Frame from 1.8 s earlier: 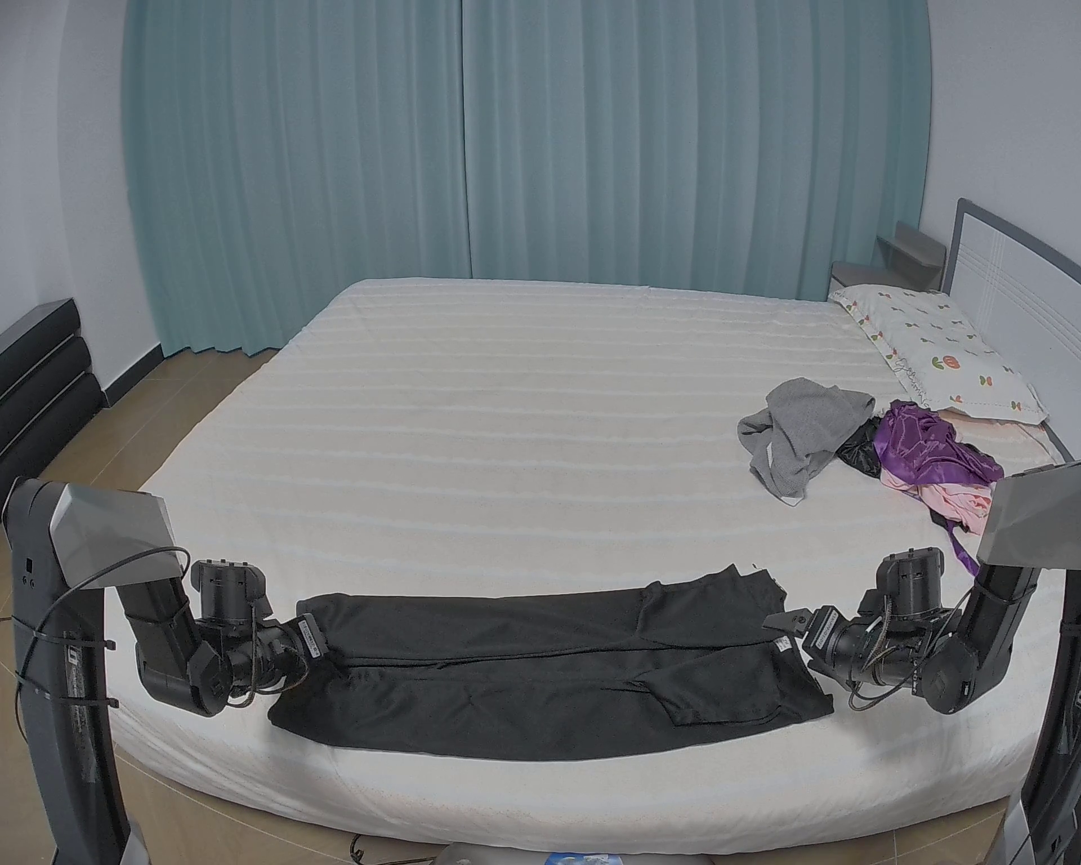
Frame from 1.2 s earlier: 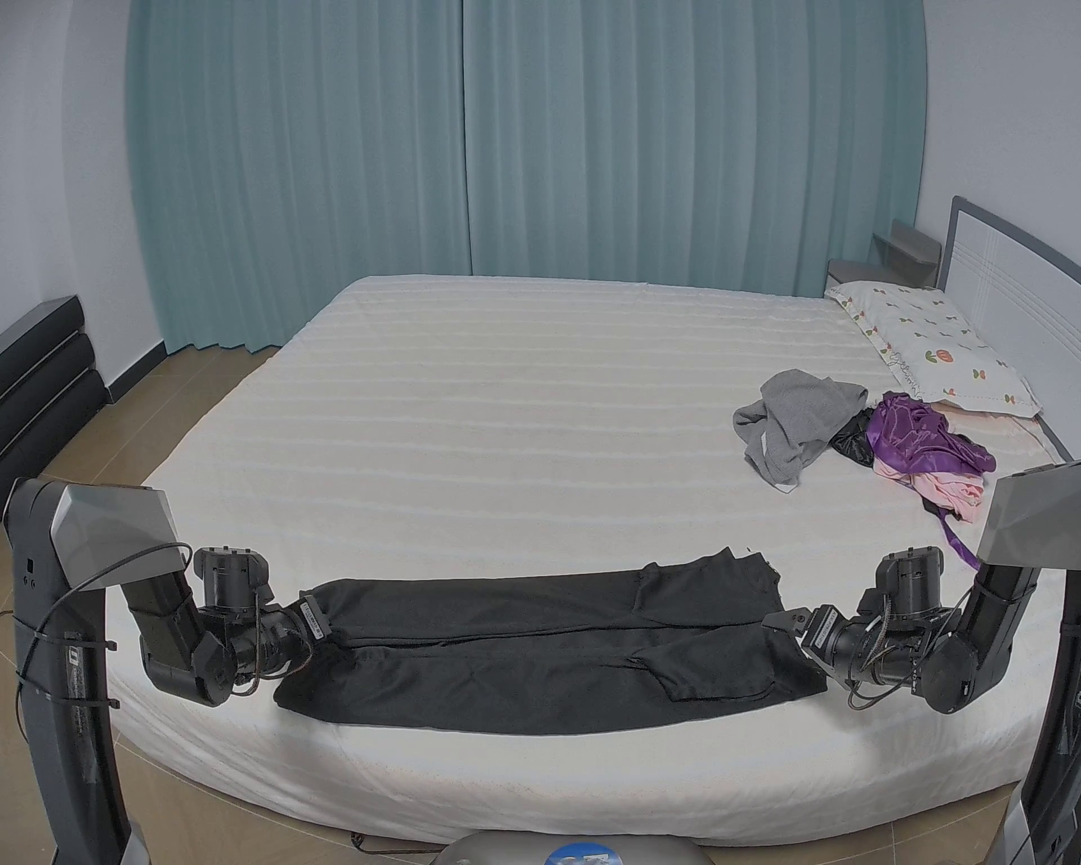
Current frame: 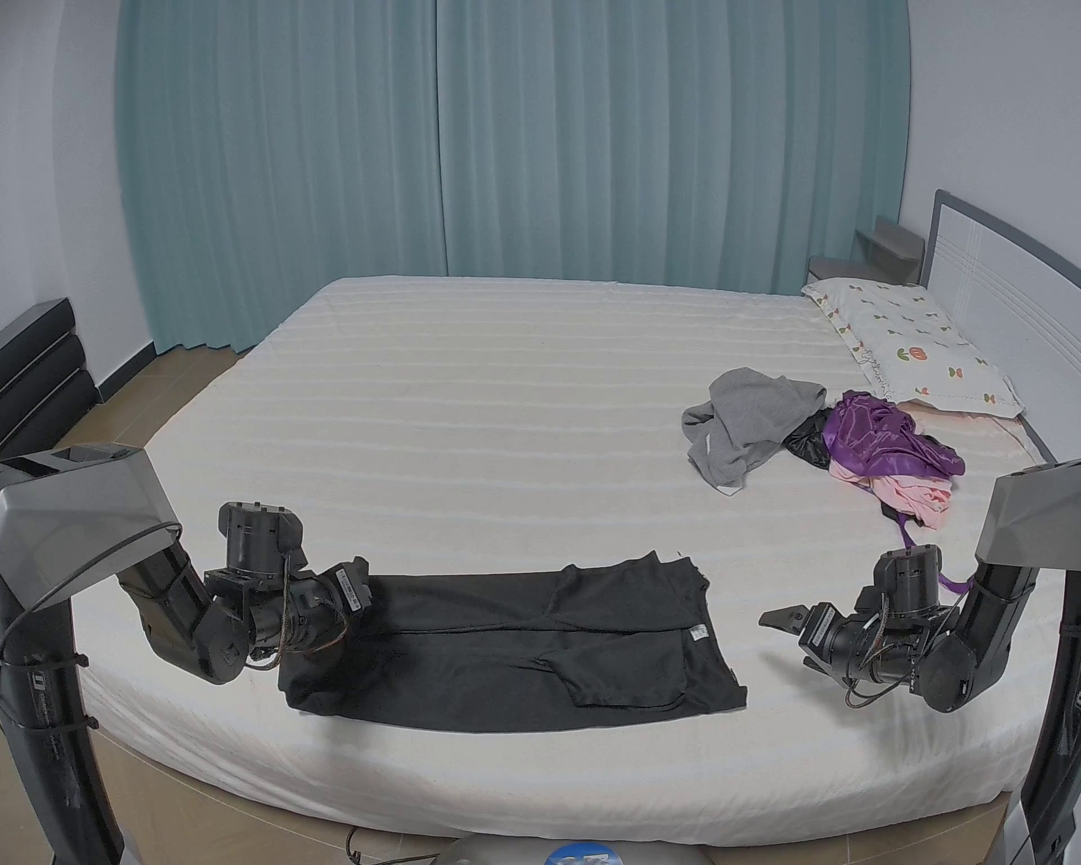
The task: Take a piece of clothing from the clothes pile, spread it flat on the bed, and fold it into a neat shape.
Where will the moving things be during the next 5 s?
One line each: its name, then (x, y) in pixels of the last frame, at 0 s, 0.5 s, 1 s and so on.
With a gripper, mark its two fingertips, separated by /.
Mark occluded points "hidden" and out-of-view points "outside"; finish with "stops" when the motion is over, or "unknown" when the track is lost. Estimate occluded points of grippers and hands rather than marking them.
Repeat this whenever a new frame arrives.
black trousers: (510, 644) (472, 644) (431, 644) (419, 652) (417, 654) (417, 654) (418, 648) (420, 639) (422, 630) (464, 630) (537, 634)
robot's left gripper: (362, 596)/(366, 593) (409, 572)/(413, 570) (460, 558)/(465, 556) (452, 583)/(508, 563) (406, 603)/(474, 563) (339, 654)/(390, 602) (328, 668)/(375, 616) (328, 669)/(375, 617) (330, 661)/(372, 604) stops
robot's right gripper: (765, 620)/(807, 660) (764, 620)/(807, 659) (763, 621)/(806, 660) (763, 623)/(806, 662) (762, 626)/(806, 665) (753, 635)/(797, 674) (752, 640)/(795, 679) (752, 641)/(795, 680) (752, 641)/(794, 680) (746, 640)/(789, 680) (748, 630)/(791, 670)

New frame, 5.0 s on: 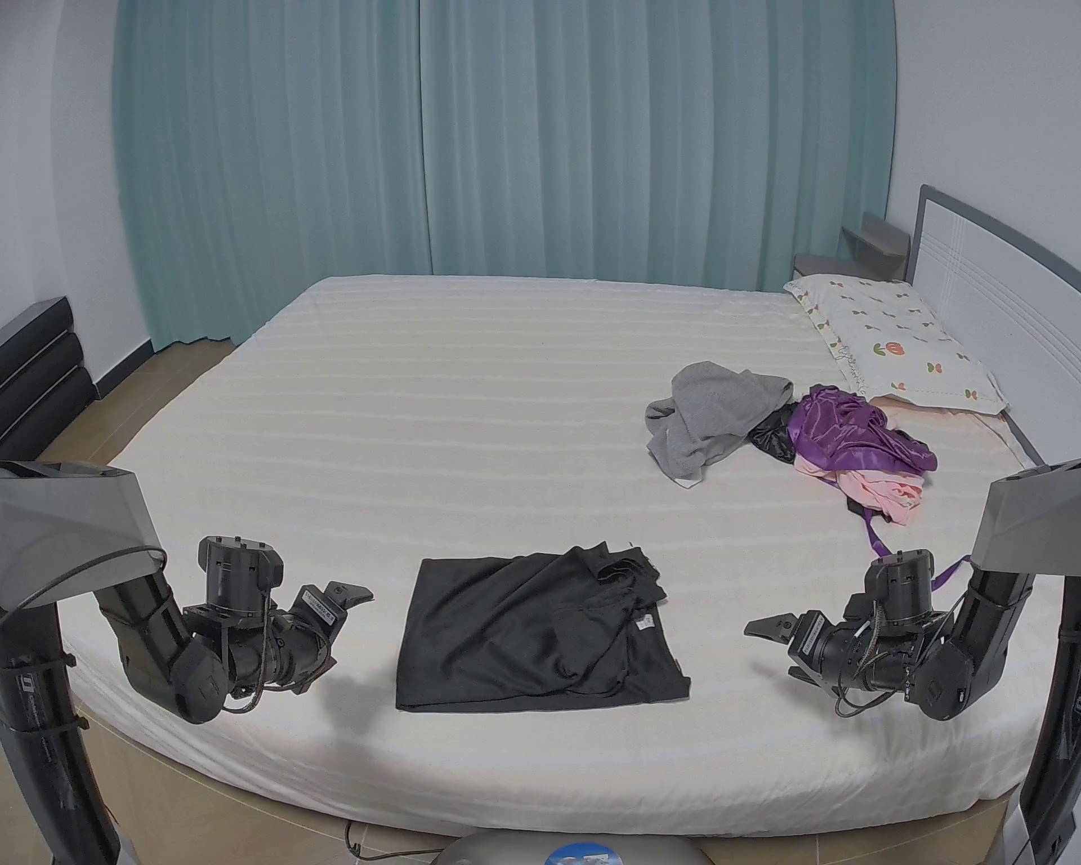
black trousers: (537, 634) (603, 635) (632, 648) (636, 668) stops
robot's right gripper: (748, 630)/(791, 670) (749, 620)/(797, 659) (704, 627)/(767, 652) (665, 639)/(738, 646) (664, 650)/(738, 646) (722, 662)/(795, 657) (762, 666)/(826, 671) (710, 657)/(775, 661) (734, 678)/(802, 675) (791, 683)/(855, 680) (736, 675)/(793, 675)

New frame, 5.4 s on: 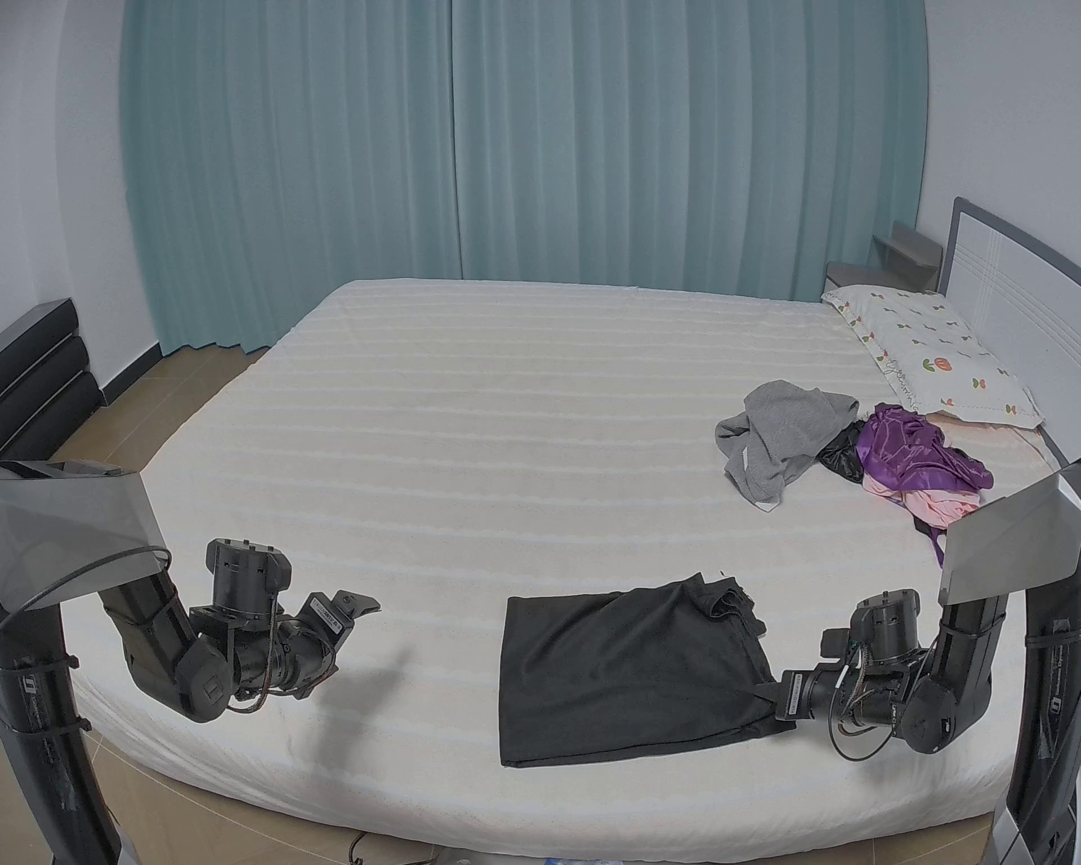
robot's left gripper: (335, 666)/(376, 608) (335, 667)/(376, 608) (336, 666)/(376, 607) (336, 666)/(376, 607) (337, 667)/(378, 608) (337, 665)/(378, 607) (342, 649)/(383, 590) (398, 605)/(448, 556) (487, 605)/(549, 567) (503, 610)/(546, 588) (518, 592)/(521, 589)
robot's right gripper: (758, 689)/(766, 689) (777, 704)/(781, 704) (750, 671)/(803, 676) (711, 589)/(764, 607) (714, 590)/(722, 594) (748, 579)/(751, 580) (737, 572)/(765, 587) (727, 569)/(774, 600) (722, 577)/(770, 607) stops

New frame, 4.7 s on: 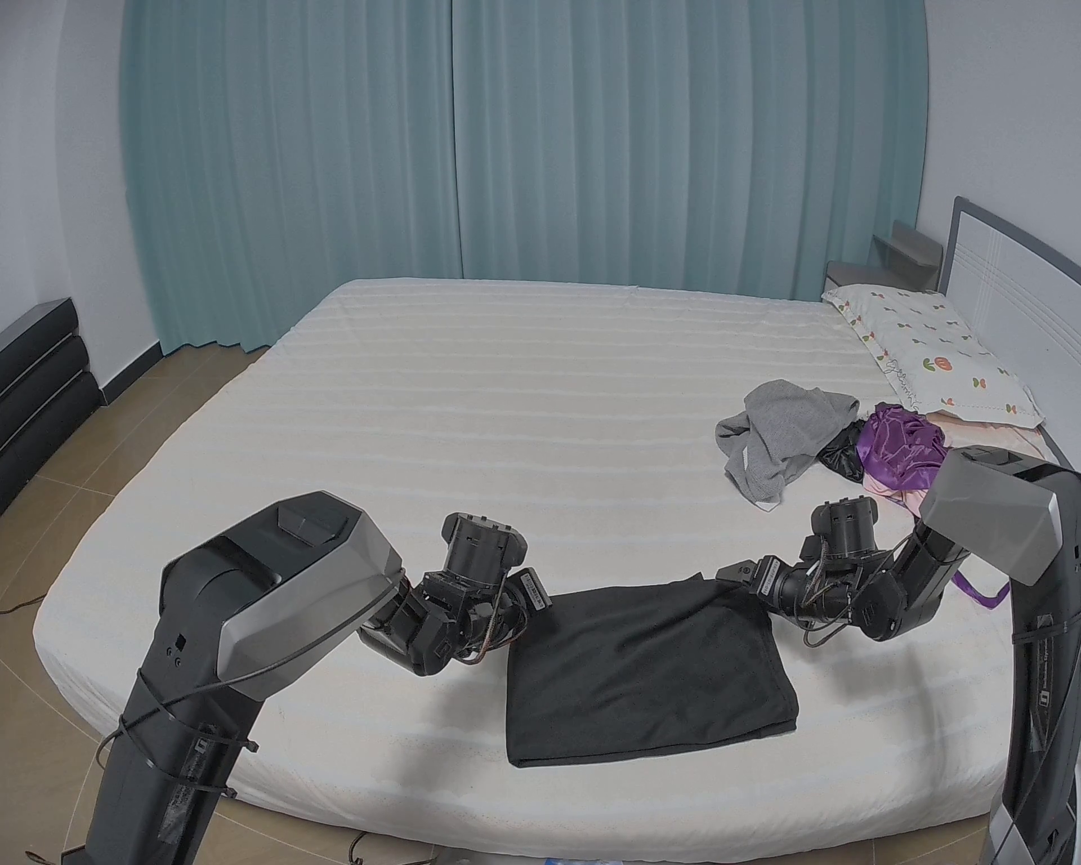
robot's left gripper: (523, 600)/(527, 598) (516, 589)/(520, 587) (512, 586)/(516, 584) (510, 589)/(516, 585) (483, 604)/(542, 565) stops
robot's right gripper: (719, 577)/(767, 607) (719, 568)/(759, 593) (742, 566)/(745, 568) (731, 554)/(758, 572) (739, 613)/(788, 637) (750, 667)/(792, 677) (783, 690)/(786, 691) (765, 685)/(808, 688) (739, 583)/(786, 604) (728, 570)/(750, 582) (743, 570)/(746, 572)

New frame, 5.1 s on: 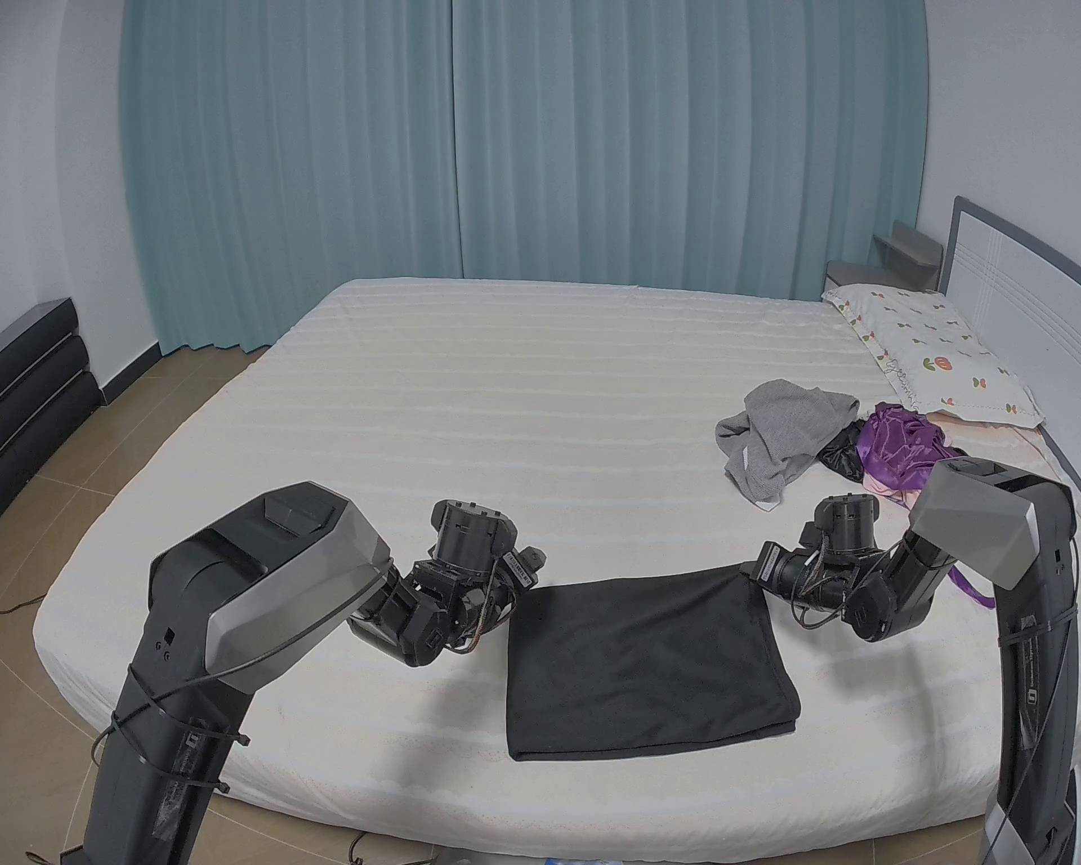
black trousers: (647, 662) (647, 662) (647, 662) (645, 654) (642, 634) (624, 630) (586, 635) (569, 639) stops
robot's left gripper: (481, 600)/(538, 558) (481, 601)/(538, 559) (473, 602)/(528, 557) (448, 642)/(502, 591) (446, 649)/(499, 598) (449, 639)/(502, 587) (434, 624)/(485, 570) (415, 625)/(474, 586) (430, 637)/(494, 607) (429, 639)/(493, 610) (462, 627)/(466, 625)
robot's right gripper: (744, 568)/(747, 570) (743, 565)/(752, 571) (742, 564)/(786, 598) (783, 594)/(817, 639) (786, 609)/(817, 655) (784, 609)/(815, 656) stops

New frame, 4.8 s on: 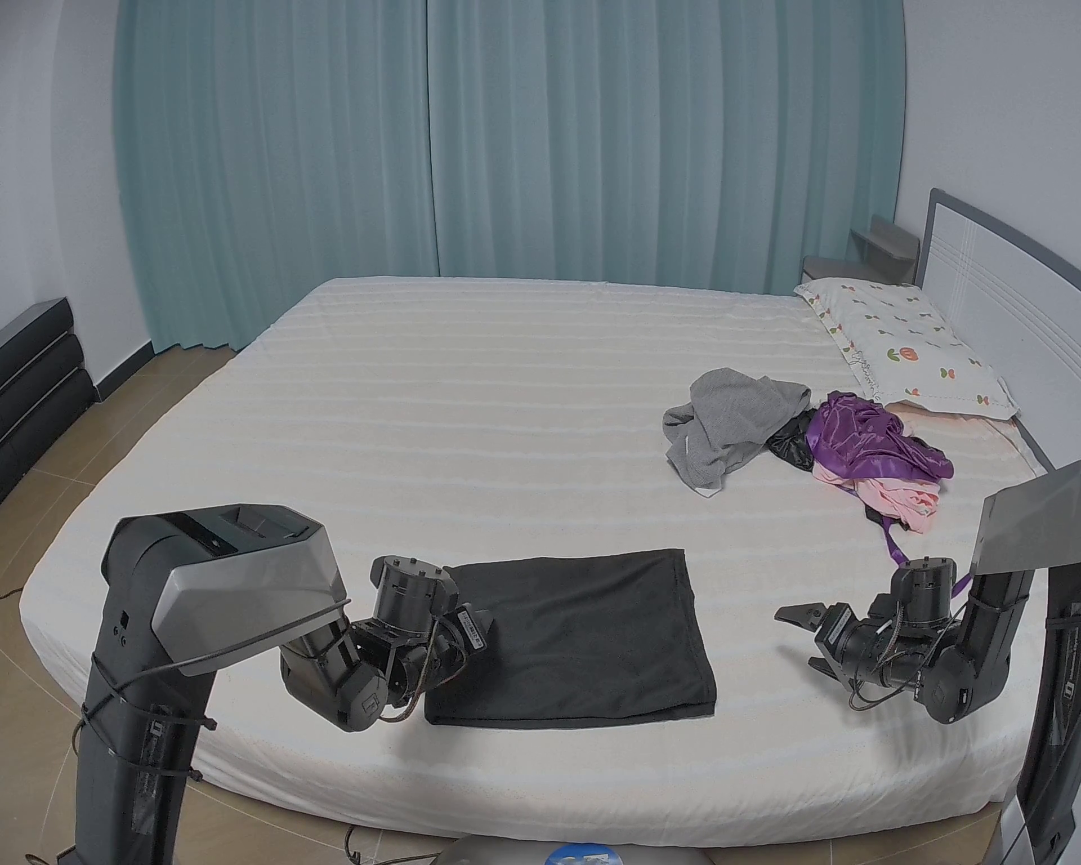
robot's left gripper: (442, 636)/(486, 617) (460, 625)/(464, 623) (455, 626)/(460, 623) (453, 625)/(458, 623) (447, 621)/(452, 619) (440, 619)/(445, 616) (433, 611)/(438, 608) (432, 610)/(436, 607) (436, 611)/(441, 608) (409, 627)/(468, 590) (410, 624)/(466, 583)

